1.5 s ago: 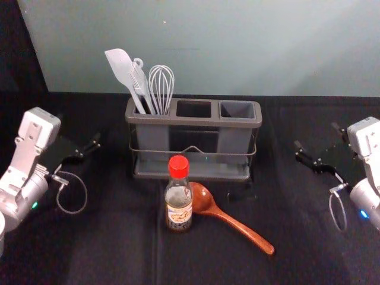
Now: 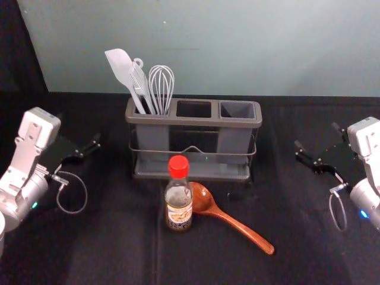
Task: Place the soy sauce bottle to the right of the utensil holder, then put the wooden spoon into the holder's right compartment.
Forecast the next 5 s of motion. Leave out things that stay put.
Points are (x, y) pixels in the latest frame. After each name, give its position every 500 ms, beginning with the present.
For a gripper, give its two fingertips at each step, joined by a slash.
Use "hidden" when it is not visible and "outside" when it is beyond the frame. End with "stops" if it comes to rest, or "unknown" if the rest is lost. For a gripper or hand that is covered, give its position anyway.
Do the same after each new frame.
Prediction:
robot's right gripper: (297, 145)/(331, 128) (304, 135)/(341, 115) (319, 132)/(360, 112) (299, 142)/(336, 117) (247, 177)/(273, 143) (207, 178)/(227, 146) (182, 185)/(201, 152) (168, 184)/(187, 151) (163, 186)/(181, 152) (164, 181)/(179, 154) (169, 174)/(176, 160)

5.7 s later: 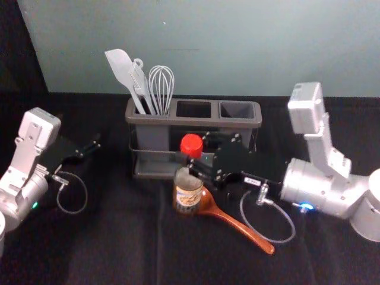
soy sauce bottle with red cap: (189, 176) (239, 180) (277, 170) (315, 160) (303, 152) (292, 144) (282, 137) stops
robot's right gripper: (178, 157)/(186, 143) (230, 159)/(239, 145) (293, 157)/(304, 145) (313, 139)/(325, 129) (294, 124)/(305, 114) (283, 115)/(293, 107) (278, 117)/(289, 108) (276, 118)/(287, 110) (276, 121)/(287, 113) (271, 124)/(291, 109) (268, 127)/(296, 106)

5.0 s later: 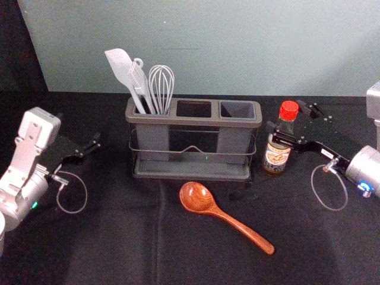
robot's right gripper: (268, 127)/(296, 106) (271, 124)/(299, 103) (276, 108)/(307, 84) (252, 120)/(280, 86) (208, 167)/(231, 132) (188, 203)/(210, 174) (191, 216)/(212, 187) (193, 220)/(214, 192) (194, 222)/(214, 195) (190, 221)/(211, 194) (189, 219)/(209, 193)

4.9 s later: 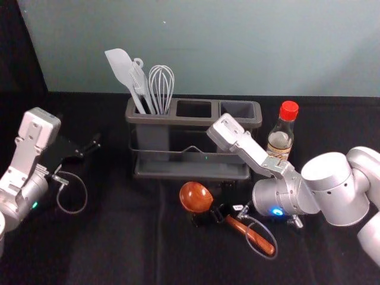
wooden spoon: (224, 216) (224, 216) (224, 216) (224, 216) (223, 217) (223, 217) (214, 201) (212, 175) (214, 138) (218, 98) (220, 59)
robot's right gripper: (189, 220)/(210, 193) (186, 217)/(206, 190) (185, 218)/(205, 191) (185, 219)/(205, 191) (186, 216)/(203, 193) (186, 216)/(203, 193) (178, 198)/(195, 172) (177, 174)/(196, 146) (182, 130)/(204, 100) (189, 79)/(213, 50) (189, 46)/(213, 20)

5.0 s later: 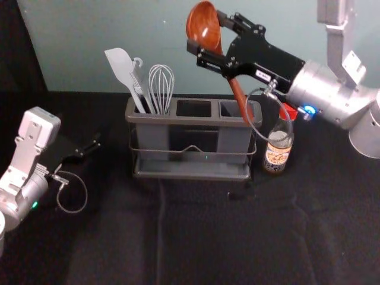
wooden spoon: (220, 59) (218, 60) (216, 61) (219, 67) (224, 76) (229, 85) (233, 93) (237, 102) (235, 106) (234, 110) (231, 112)
robot's right gripper: (189, 46)/(213, 20) (187, 40)/(211, 16) (185, 44)/(208, 21) (184, 49)/(206, 26) (190, 63)/(213, 42) (206, 69)/(229, 47) (219, 81)/(243, 59) (221, 88)/(244, 67) (220, 92)/(243, 72) (219, 98)/(242, 79) (218, 101)/(241, 81)

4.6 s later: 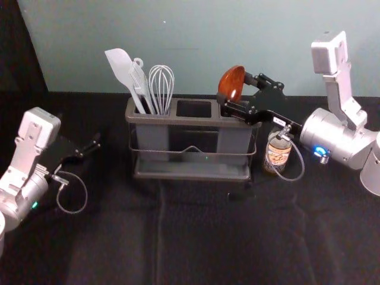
robot's right gripper: (219, 99)/(241, 79) (218, 101)/(241, 81) (217, 102)/(244, 79) (216, 101)/(244, 78) (219, 86)/(250, 60) (240, 67)/(277, 40) (301, 74)/(350, 54) (350, 121)/outside (333, 145)/(373, 142) (312, 159)/(350, 153) (305, 167)/(343, 160)

